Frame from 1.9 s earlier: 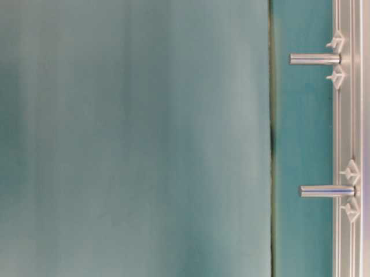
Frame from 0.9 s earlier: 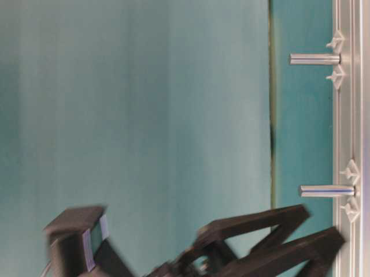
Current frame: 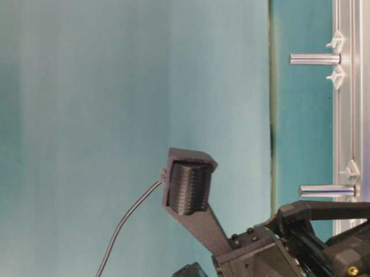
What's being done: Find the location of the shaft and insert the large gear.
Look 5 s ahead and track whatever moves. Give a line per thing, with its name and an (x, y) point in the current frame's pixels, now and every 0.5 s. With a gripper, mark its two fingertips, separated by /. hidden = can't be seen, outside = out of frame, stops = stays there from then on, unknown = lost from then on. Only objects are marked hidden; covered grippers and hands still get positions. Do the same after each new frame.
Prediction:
large blue gear: hidden hidden hidden hidden hidden (268, 65) (276, 61) (284, 58) (293, 54) (290, 50) (288, 51)
robot's left gripper: outside outside outside outside (244, 112)/(267, 110) (217, 68)/(236, 57) (245, 55)/(267, 40) (245, 57)/(266, 42) (256, 51)/(281, 38) (251, 63)/(273, 49) (262, 76)/(285, 65)

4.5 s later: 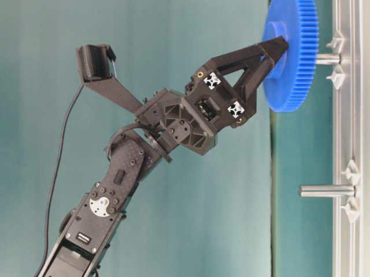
large blue gear: (290, 50) (288, 51) (289, 59) (289, 58) (289, 58) (289, 57) (290, 56) (289, 57) (304, 57) (328, 58) (328, 58)
robot's left gripper: (251, 62)/(273, 48) (261, 75)/(283, 64) (264, 84)/(287, 74) (267, 73)/(292, 64) (251, 61)/(273, 49) (248, 54)/(270, 41) (251, 58)/(273, 45) (247, 58)/(275, 41) (236, 51)/(262, 32) (234, 51)/(258, 31) (192, 64)/(201, 38)

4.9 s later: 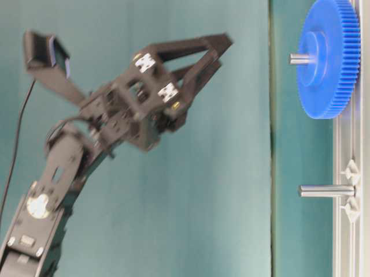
robot's left gripper: (198, 56)/(209, 29) (182, 98)/(187, 79) (160, 132)/(158, 120) (154, 164)/(146, 159) (163, 180)/(155, 181) (162, 186)/(153, 191) stops

